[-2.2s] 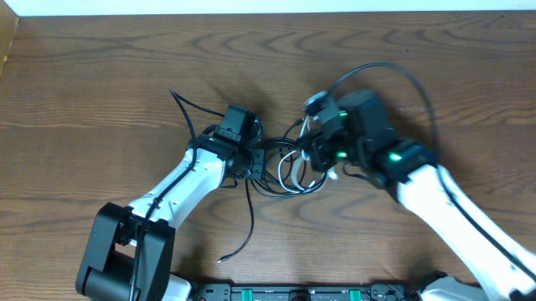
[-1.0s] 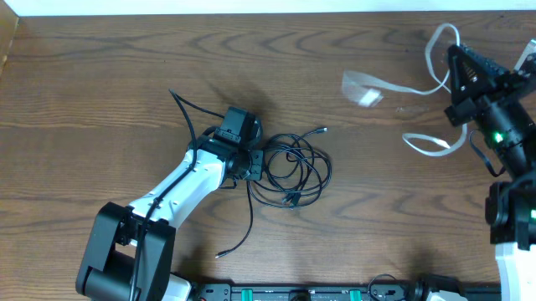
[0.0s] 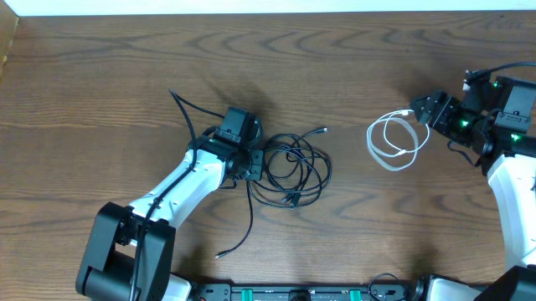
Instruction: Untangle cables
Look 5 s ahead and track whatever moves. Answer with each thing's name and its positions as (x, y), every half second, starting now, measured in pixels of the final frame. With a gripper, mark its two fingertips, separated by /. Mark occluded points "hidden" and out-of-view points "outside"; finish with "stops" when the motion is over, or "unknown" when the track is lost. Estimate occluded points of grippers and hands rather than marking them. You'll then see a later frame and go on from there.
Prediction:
white cable: (396, 140) (392, 139) (392, 139) (402, 139) (418, 140) (434, 141) stops
robot's left gripper: (253, 166)/(254, 166) (251, 166)/(256, 166) (249, 165)/(259, 166) (249, 165)/(259, 166) (249, 165)/(259, 166) (248, 165)/(259, 166) (244, 165)/(263, 168) (236, 164)/(272, 169) stops
robot's right gripper: (413, 100)/(437, 114) (406, 119)/(430, 131) (394, 146)/(419, 154) (443, 134)/(469, 146) (486, 138)/(520, 164) (453, 102)/(488, 120) (430, 100)/(465, 113) stops

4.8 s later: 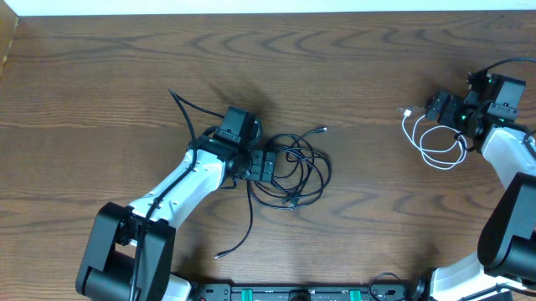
robot's left gripper: (236, 164)/(272, 169) (236, 164)/(272, 169) (236, 164)/(272, 169) (236, 164)/(272, 169) (236, 164)/(272, 169) (236, 164)/(272, 169) (239, 163)/(269, 168) (253, 165)/(255, 165) (245, 160)/(265, 163) stops
robot's right gripper: (430, 100)/(465, 113) (430, 100)/(465, 113) (430, 100)/(465, 113) (430, 100)/(465, 113) (430, 100)/(465, 113) (430, 100)/(465, 113) (430, 100)/(465, 113) (430, 100)/(465, 113) (433, 98)/(468, 110) (392, 105)/(408, 126) (315, 141)/(336, 138)

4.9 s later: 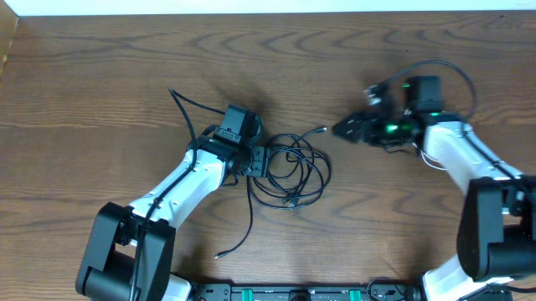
robot's left gripper: (244, 159)/(267, 163) (244, 159)/(268, 163) (244, 159)/(267, 163) (244, 159)/(267, 163) (244, 159)/(267, 163) (247, 160)/(264, 163) (247, 160)/(264, 163) (251, 161)/(259, 162) (250, 160)/(261, 162) (253, 160)/(255, 161) (243, 158)/(245, 158)
robot's right gripper: (329, 132)/(349, 134) (289, 163)/(302, 152) (287, 152)/(287, 152) (287, 161)/(308, 139) (300, 164)/(300, 163) (292, 152)/(292, 152) (302, 127)/(302, 127) (350, 144)/(350, 144) (360, 158)/(360, 158) (348, 172)/(348, 172) (333, 181)/(334, 181)

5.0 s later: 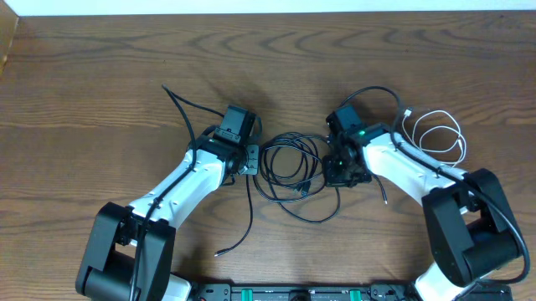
long black cable with small plugs: (291, 182) (290, 182) (288, 183) (287, 184) (285, 185) (284, 186) (284, 186) (284, 186) (289, 175) (294, 166) (301, 164)
black cable with blue USB plug: (291, 162) (290, 162) (287, 159) (283, 157) (281, 158) (279, 159) (279, 159) (281, 152) (278, 115) (282, 90) (304, 102)
robot's left gripper: (243, 158)/(245, 158) (241, 158)/(243, 158) (234, 158)/(236, 158) (199, 165)/(201, 164) (194, 165)/(196, 165) (194, 165)/(196, 164) (194, 165)/(196, 164) (198, 165)/(201, 164) stops
robot's right gripper: (333, 181)/(334, 181) (323, 172)/(349, 173) (295, 137)/(326, 137) (258, 149)/(290, 146) (250, 152)/(287, 149) (284, 139)/(320, 143) (247, 139)/(281, 137) (260, 130)/(260, 130) (258, 88)/(258, 88) (289, 48)/(289, 48) (313, 75)/(313, 75)

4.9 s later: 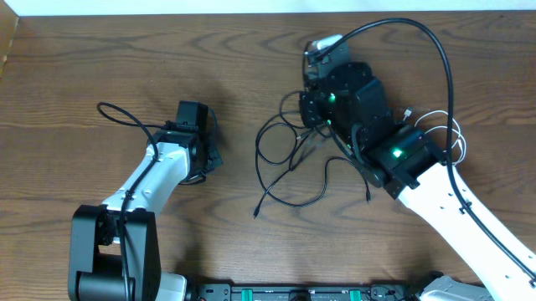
black cable with blue USB plug: (306, 105) (299, 88) (307, 59) (339, 96) (335, 110) (332, 125) (322, 131) (316, 131) stops
robot's right gripper: (310, 76)/(310, 76) (290, 55)/(290, 55) (323, 33)/(323, 33) (355, 68)/(355, 68) (366, 94)/(369, 93) (345, 119)/(356, 119) (312, 144)/(339, 140) (298, 154)/(325, 147) (299, 141)/(330, 129) (287, 147)/(303, 137) (292, 144)/(307, 135)

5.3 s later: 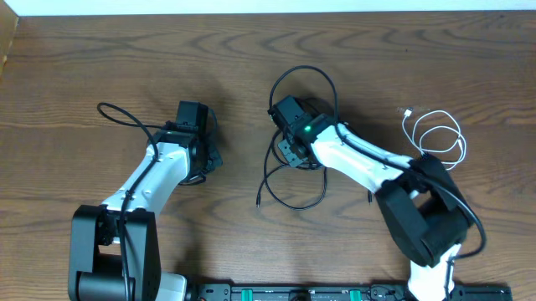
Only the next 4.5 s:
long black cable with small plugs: (307, 163) (307, 166) (305, 166) (305, 168) (305, 172) stops
black cable with blue USB plug: (316, 130) (317, 130) (317, 109) (325, 116) (334, 129) (343, 142) (344, 146) (345, 148) (346, 145) (346, 143)
robot's left gripper: (202, 165)/(204, 164) (202, 165)/(204, 164) (202, 165)/(204, 164) (202, 166)/(204, 165) (202, 166)/(204, 165) (202, 166)/(204, 165) (202, 166)/(204, 165) (202, 166)/(204, 165) (215, 164)/(218, 163) (264, 168)/(277, 169)
robot's right gripper: (294, 150)/(307, 142) (304, 148)/(304, 148) (297, 104)/(297, 104) (334, 78)/(334, 78) (357, 106)/(357, 106) (349, 136)/(350, 136) (334, 156)/(349, 153) (329, 150)/(329, 150) (334, 131)/(334, 131) (352, 138)/(352, 138)

